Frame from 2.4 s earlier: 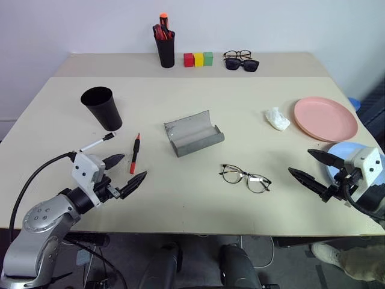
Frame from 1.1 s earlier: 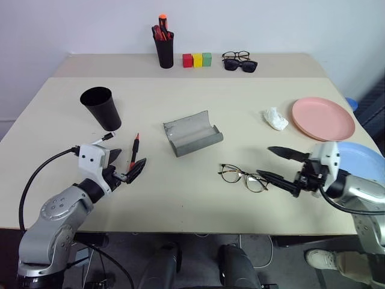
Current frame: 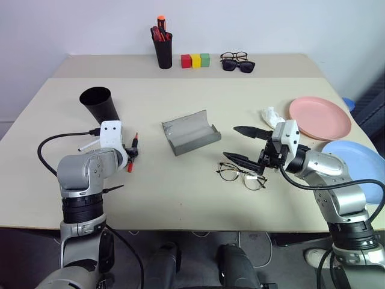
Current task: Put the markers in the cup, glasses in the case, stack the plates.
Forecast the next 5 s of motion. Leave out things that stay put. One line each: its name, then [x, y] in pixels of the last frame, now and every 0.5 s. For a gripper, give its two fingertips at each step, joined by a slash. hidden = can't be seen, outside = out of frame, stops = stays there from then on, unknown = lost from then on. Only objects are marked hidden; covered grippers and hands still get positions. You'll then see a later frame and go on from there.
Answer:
red and black marker: [134, 153] [133, 137] [99, 94] [71, 58] [87, 69] hidden hidden [100, 107] stops
white marker with black cap: [96, 142] [96, 142] [95, 141] [95, 141] [90, 143] [90, 143] hidden [90, 142] stops
gray glasses case: [190, 133] [190, 133] [190, 132] [190, 132] [186, 132] [186, 132] [181, 132] stops
thin-framed round glasses: [242, 176] [242, 176] [241, 175] [241, 175] [238, 174] [238, 174] [232, 172] stops
blue plate: [357, 171] [357, 171] [356, 171] [355, 171] [350, 167] [350, 167] [343, 162] [347, 165] stops
crumpled white tissue: [273, 119] [273, 118] [272, 118] [272, 118] [267, 116] [267, 116] [260, 115] stops
left gripper: [108, 142]/[136, 141] [128, 129]/[135, 130] [96, 91]/[102, 92] [69, 59]/[75, 59] [85, 70]/[91, 70] [78, 80]/[103, 82] [119, 88]/[141, 96] [98, 121]/[112, 136] [92, 134]/[104, 148] [89, 135]/[99, 149] [86, 137]/[99, 150]
right gripper: [223, 152]/[233, 128] [220, 150]/[231, 125] [215, 147]/[227, 124] [214, 149]/[225, 126] [216, 150]/[227, 127] [216, 149]/[228, 127] [217, 149]/[228, 127] [207, 158]/[213, 132] [204, 159]/[209, 133] [205, 159]/[212, 134] [206, 158]/[213, 133]

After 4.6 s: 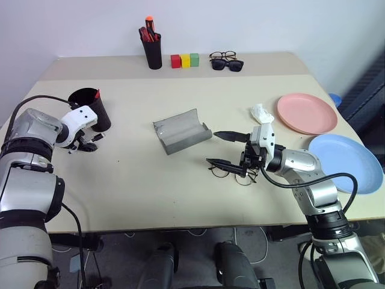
white marker with black cap: [87, 143] [90, 143] [93, 145] [94, 147] [95, 149] [102, 152] [124, 116] [55, 41] [57, 80] [64, 75] [77, 88]
left gripper: [88, 135]/[98, 149] [86, 137]/[99, 151] [90, 141]/[104, 155] [93, 143]/[104, 154] [96, 144]/[102, 149] [104, 147]/[108, 150] [125, 113]/[128, 116] [53, 41]/[59, 40] [54, 79]/[60, 78] [61, 73]/[67, 72] [72, 85]/[80, 84]
right gripper: [206, 159]/[213, 134] [206, 158]/[214, 132] [206, 157]/[215, 132] [206, 156]/[215, 131] [206, 155]/[215, 130] [207, 154]/[216, 129] [209, 149]/[220, 126] [206, 140]/[217, 117] [196, 132]/[207, 110] stops

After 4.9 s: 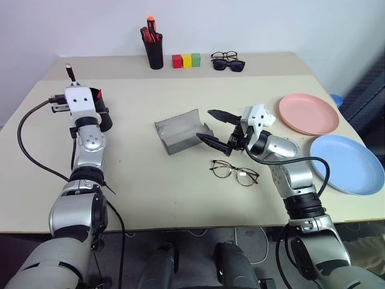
white marker with black cap: [75, 84] [86, 102] hidden hidden hidden hidden hidden hidden hidden hidden hidden
gray glasses case: [183, 132] [183, 132] [185, 132] [182, 132] [183, 134] [185, 136] [187, 141] [195, 147] [206, 145] [204, 141] [201, 135]
left gripper: [72, 83]/[78, 82] [70, 91]/[89, 90] [96, 79]/[128, 75] [174, 135]/[186, 149] [178, 142]/[187, 152] [182, 148]/[187, 155] [184, 156]/[187, 160] [191, 161]/[193, 166] [202, 159]/[204, 164] [201, 154]/[203, 162] [197, 144]/[200, 169]
right gripper: [196, 134]/[208, 111] [197, 135]/[208, 113] [202, 135]/[213, 113] [232, 151]/[248, 130] [235, 150]/[252, 130] [237, 150]/[255, 130] [239, 149]/[257, 129] [240, 149]/[259, 130] [240, 150]/[259, 130] [241, 154]/[260, 134] [242, 159]/[259, 138]

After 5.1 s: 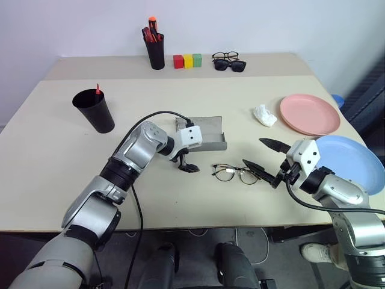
red and black marker: [99, 103] [99, 103] [99, 103] [99, 103] [99, 104] [96, 104] [92, 105] [91, 106] [94, 105] [97, 104] [100, 102]
gray glasses case: [200, 134] [198, 136] [198, 136] [198, 136] [197, 137] [196, 137] [193, 136] [193, 136] [195, 136] [197, 137] [200, 137]
thin-framed round glasses: [236, 173] [236, 173] [236, 173] [236, 173] [235, 173] [218, 135] [197, 127] [194, 129] [196, 134] [197, 139] [200, 139]
blue plate: [348, 165] [348, 165] [348, 165] [348, 165] [345, 164] [345, 163] [341, 161] [341, 161] [344, 162] [346, 164] [350, 166]
left gripper: [196, 142]/[200, 170] [181, 139]/[188, 162] [171, 158]/[173, 185] [167, 155]/[170, 183] [163, 153]/[168, 180] [156, 151]/[163, 176] [147, 149]/[156, 174] [149, 140]/[157, 160] [155, 124]/[159, 135] [161, 108]/[161, 110] [173, 117]/[173, 120]
right gripper: [242, 160]/[259, 139] [238, 167]/[249, 143] [233, 175]/[238, 153] [232, 183]/[234, 161] [231, 172]/[232, 169] [215, 137]/[215, 134] [194, 130]/[195, 127] [205, 141]/[208, 133] [229, 162]/[236, 145] [253, 182]/[265, 157] [274, 189]/[294, 166]

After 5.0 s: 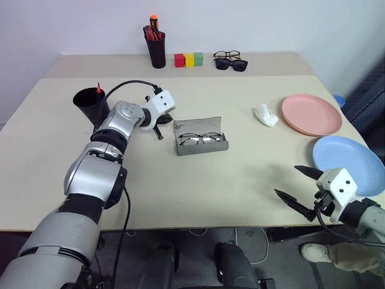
gray glasses case: [200, 137] [200, 137] [202, 137] [212, 148] [215, 153] stops
thin-framed round glasses: [200, 139] [200, 139] [202, 139] [210, 148] hidden hidden hidden hidden hidden hidden hidden
blue plate: [350, 166] [349, 166] [349, 166] [348, 166] [348, 165] [348, 165] [348, 165] [348, 165] [349, 164] [351, 163] [341, 117]
left gripper: [173, 117]/[173, 120] [170, 109]/[170, 112] [182, 116]/[182, 119] [192, 132]/[193, 135] [209, 144]/[211, 148] [215, 131]/[216, 135] [221, 126]/[222, 136] [225, 137]/[228, 160] [225, 136]/[230, 162] [223, 132]/[229, 158] [217, 130]/[225, 155]
right gripper: [274, 189]/[294, 166] [266, 176]/[288, 153] [259, 167]/[281, 144] [258, 167]/[280, 145] [259, 169]/[281, 147] [273, 163]/[299, 145] [288, 165]/[315, 150] [302, 171]/[327, 161] [309, 170]/[325, 164] [319, 165]/[325, 163] [309, 125]/[315, 123]

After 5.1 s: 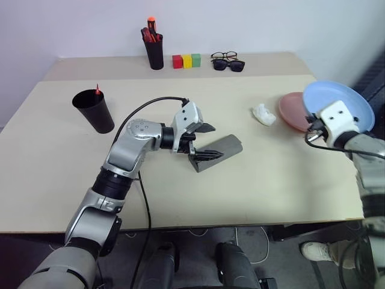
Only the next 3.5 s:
red and black marker: [99, 104] [95, 105] [92, 105] stops
blue plate: [339, 108] [315, 99] [304, 107] stops
crumpled white tissue: [264, 115] [262, 114] [258, 113] [258, 113] [257, 113] [267, 112] [280, 110] [292, 109]
left gripper: [216, 129]/[224, 154] [201, 129]/[213, 153] [190, 128]/[204, 150] [181, 126]/[197, 146] [167, 124]/[185, 142] [167, 123]/[185, 141] stops
right gripper: [307, 117]/[313, 114] [288, 110]/[295, 105] [266, 115]/[279, 105] [247, 118]/[264, 105] [251, 123]/[262, 115] [267, 115]/[274, 109] [283, 107]/[290, 100] [300, 99]/[307, 92]

